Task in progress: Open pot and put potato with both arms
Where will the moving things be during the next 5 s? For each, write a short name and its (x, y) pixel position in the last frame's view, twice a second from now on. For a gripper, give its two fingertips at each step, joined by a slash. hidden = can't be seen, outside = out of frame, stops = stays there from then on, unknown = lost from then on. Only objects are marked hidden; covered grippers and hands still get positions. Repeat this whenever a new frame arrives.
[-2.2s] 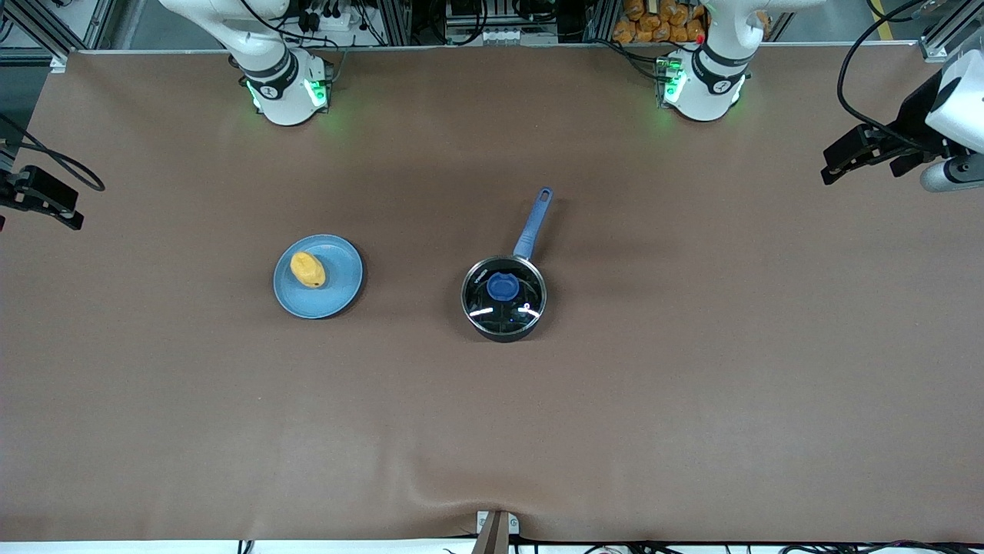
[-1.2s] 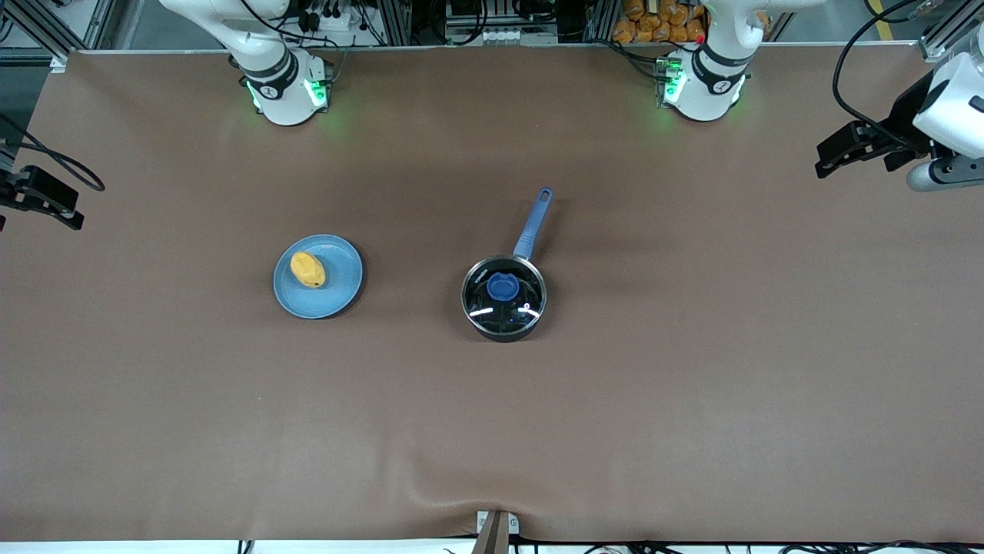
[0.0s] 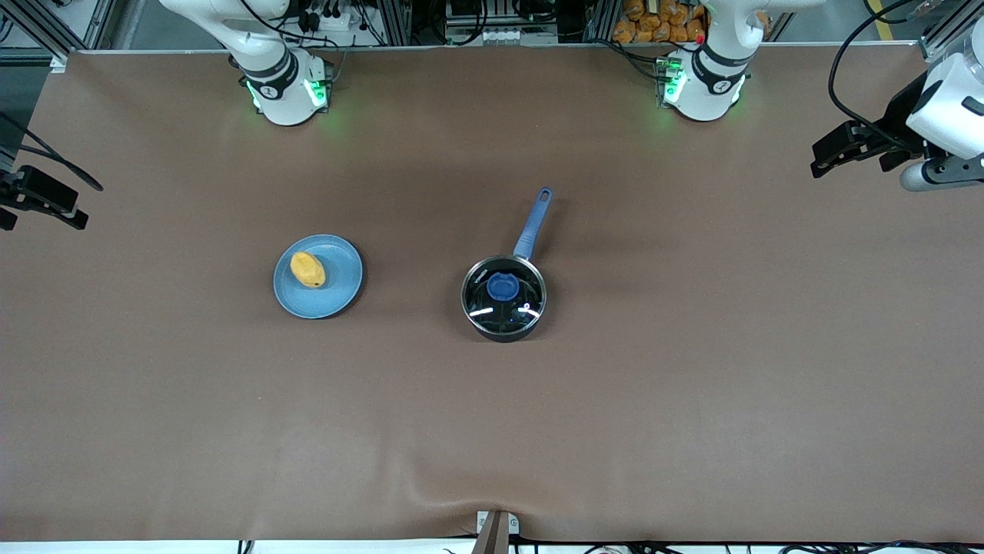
robot's left gripper: (816, 173)/(879, 166) (816, 173)/(879, 166) (816, 174)/(879, 167) (759, 210)/(820, 209) (613, 270)/(668, 271) (526, 305)/(574, 308) (492, 298)/(537, 297) (483, 299)/(527, 295) (477, 294)/(520, 289) (481, 292)/(522, 288) (480, 287)/(518, 283)
robot's right gripper: (16, 224)/(83, 223) (16, 224)/(83, 223) (25, 224)/(90, 223) (91, 230)/(149, 226) (185, 261)/(234, 251) (241, 279)/(285, 262) (256, 290)/(295, 271) (272, 286)/(309, 266) (284, 288)/(318, 269) stops

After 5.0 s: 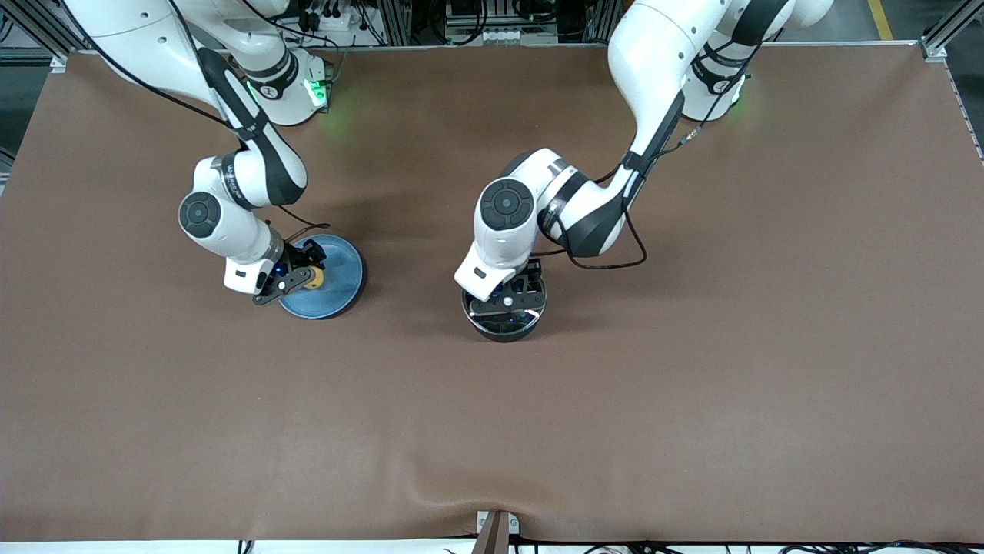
yellow potato: (307, 269) (302, 271) (289, 270) (271, 260) (254, 245) (325, 243) hidden hidden hidden hidden hidden
glass lid with blue knob: (503, 294) (503, 294) (504, 291) (545, 294) (627, 307) (693, 319) (710, 325) (706, 327) stops
robot's left gripper: (480, 287)/(518, 283) (485, 287)/(517, 283) (487, 284)/(518, 280) (501, 275)/(534, 269) (605, 301)/(639, 292) (695, 319)/(726, 309) (703, 323)/(733, 315) (695, 327)/(722, 321) (693, 327)/(724, 320) (715, 332)/(758, 322) (772, 290)/(825, 277)
robot's right gripper: (288, 283)/(318, 266) (293, 282)/(315, 270) (275, 276)/(300, 267) (264, 264)/(291, 263) (218, 240)/(251, 239) (305, 244)/(338, 235) (433, 272)/(463, 263) (483, 296)/(510, 292) (490, 305)/(516, 300) stops

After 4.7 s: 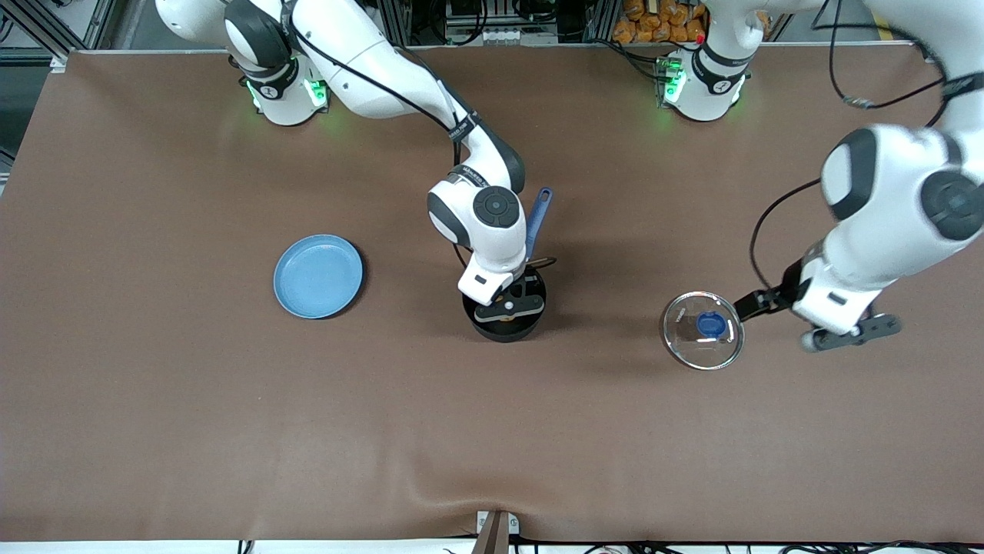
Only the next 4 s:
robot's left gripper: (742, 317)/(790, 306) (800, 266)/(856, 252) (820, 225)/(878, 211) (849, 209)/(907, 194) (852, 203)/(911, 188) (848, 203)/(907, 188) (846, 202)/(905, 188) stops
robot's right gripper: (490, 309)/(516, 304) (491, 309)/(516, 305) (486, 307)/(523, 302) (488, 309)/(526, 304) (451, 289)/(496, 286) (307, 216)/(364, 216) (142, 185)/(202, 180) (42, 197)/(107, 194) (38, 220)/(103, 216)

